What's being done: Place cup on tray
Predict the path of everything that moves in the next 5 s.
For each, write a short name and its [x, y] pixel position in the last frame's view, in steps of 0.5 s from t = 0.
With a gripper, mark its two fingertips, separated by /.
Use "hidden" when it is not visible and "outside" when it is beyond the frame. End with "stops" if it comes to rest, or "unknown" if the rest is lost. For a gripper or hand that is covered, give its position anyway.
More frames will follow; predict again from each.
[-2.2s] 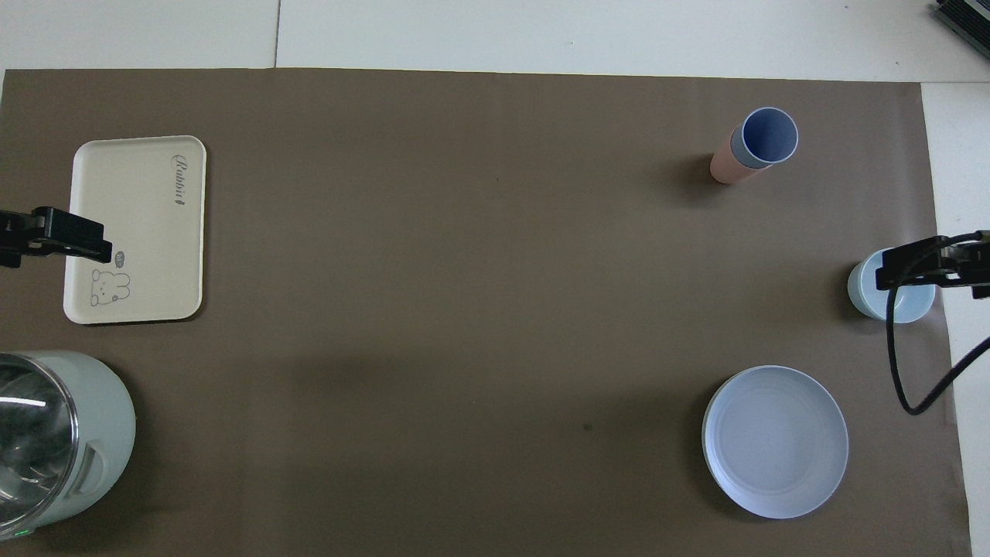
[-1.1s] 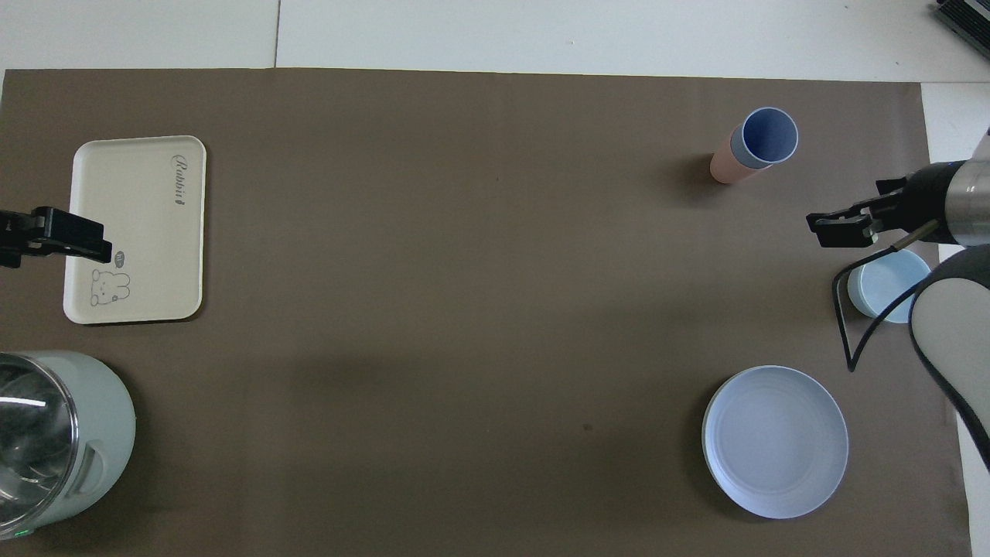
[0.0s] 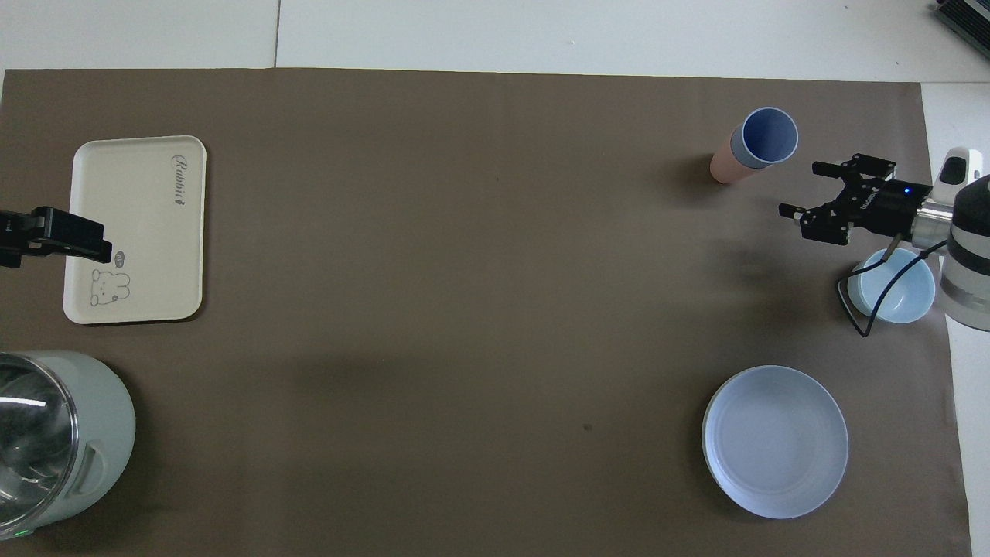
blue cup: [755, 145] [755, 145] [755, 145] [755, 145] [753, 143] [747, 121] [711, 97] [618, 134] [568, 177] [546, 204] [526, 226]
pink cup: [742, 155] [742, 155] [742, 155] [742, 155] [740, 153] [733, 134] [702, 119] [621, 162] [582, 205] [562, 230] [544, 251]
robot's left gripper: [101, 252]/[15, 257] [101, 252]/[15, 257] [101, 252]/[15, 257] [101, 252]/[15, 257] [101, 252]/[15, 257] [101, 252]/[15, 257] [101, 252]/[15, 257] [101, 252]/[15, 257] [101, 252]/[15, 257] [102, 252]/[16, 257] [187, 241]/[106, 249]
robot's right gripper: [811, 167]/[780, 206] [784, 156]/[754, 191] [776, 145]/[746, 180] [759, 133]/[729, 169] [755, 133]/[727, 166] [746, 111]/[717, 144] [717, 94]/[683, 131] [639, 141]/[594, 176] [601, 176]/[557, 215] [576, 212]/[533, 255] [576, 228]/[530, 272]

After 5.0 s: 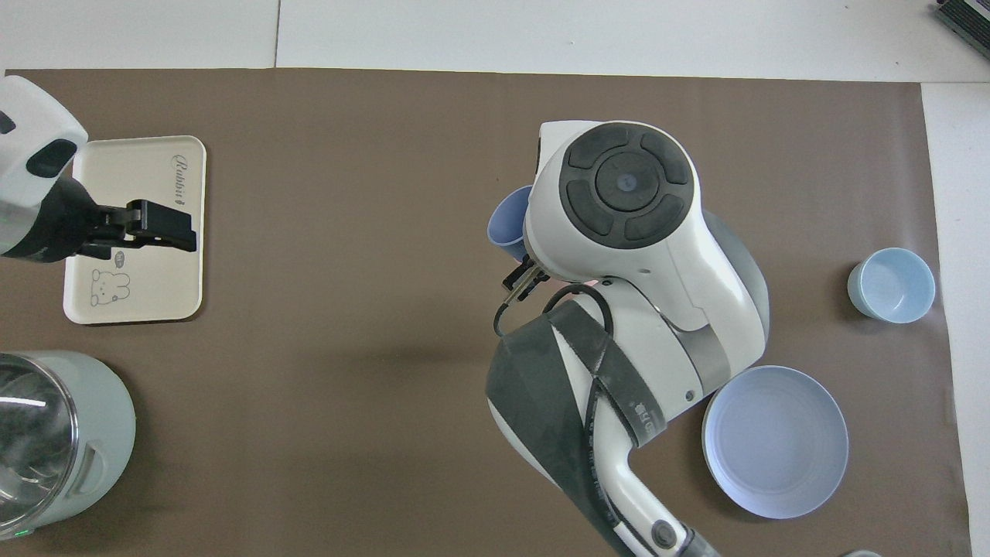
blue cup: [526, 226] [519, 231] [517, 232] [517, 232] [515, 232] [510, 229] [468, 199] [270, 144] [87, 170] [82, 190] [111, 190]
pink cup: [544, 251] [538, 256] [535, 257] [535, 257] [533, 257] [531, 256] [534, 248] [566, 207] [657, 124] [737, 147] [751, 176]
robot's left gripper: [184, 242]/[103, 249] [334, 170]/[284, 211] [464, 183]/[418, 223] [524, 228]/[478, 256] [488, 235]/[479, 239] [485, 233]/[478, 235] [438, 187]/[433, 190] [227, 124]/[223, 126] [37, 165]/[33, 166] [41, 185]/[36, 186] [83, 184]/[73, 187]
robot's right gripper: [576, 228]/[530, 272] [565, 232]/[520, 277] [565, 232]/[520, 276] [565, 232]/[520, 276] [561, 234]/[516, 279] [559, 235]/[514, 279] [559, 228]/[514, 272] [587, 189]/[538, 229] [680, 101]/[633, 133] [752, 131]/[719, 165] [770, 159]/[741, 193]

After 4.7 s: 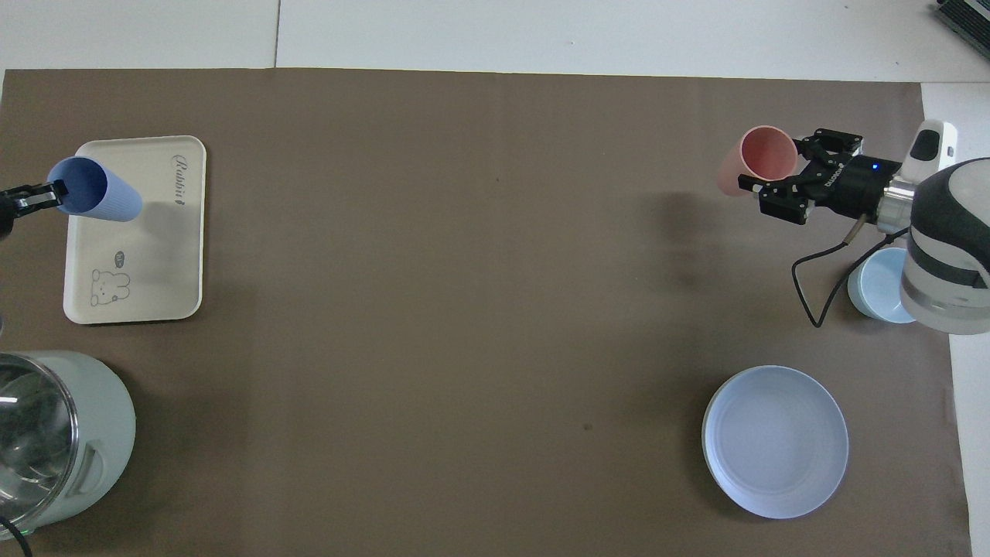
blue cup: [94, 190] [117, 190] stops
pink cup: [756, 161] [749, 181] stops
robot's left gripper: [55, 185]/[50, 186] [83, 174]/[60, 181] [61, 168]/[13, 182] [66, 210]/outside [68, 213]/outside [70, 249]/outside [89, 250]/outside [89, 249]/outside [89, 232]/outside [114, 236]/[29, 235] [117, 251]/[33, 251]
robot's right gripper: [769, 142]/[737, 177] [761, 164]/[734, 198] [766, 167]/[738, 201] [771, 162]/[741, 200] [814, 142]/[777, 185] [862, 171]/[812, 211] [860, 236]/[782, 246] [971, 267]/[882, 261] [977, 273]/[888, 267] [969, 276]/[881, 272] [967, 276]/[879, 272]

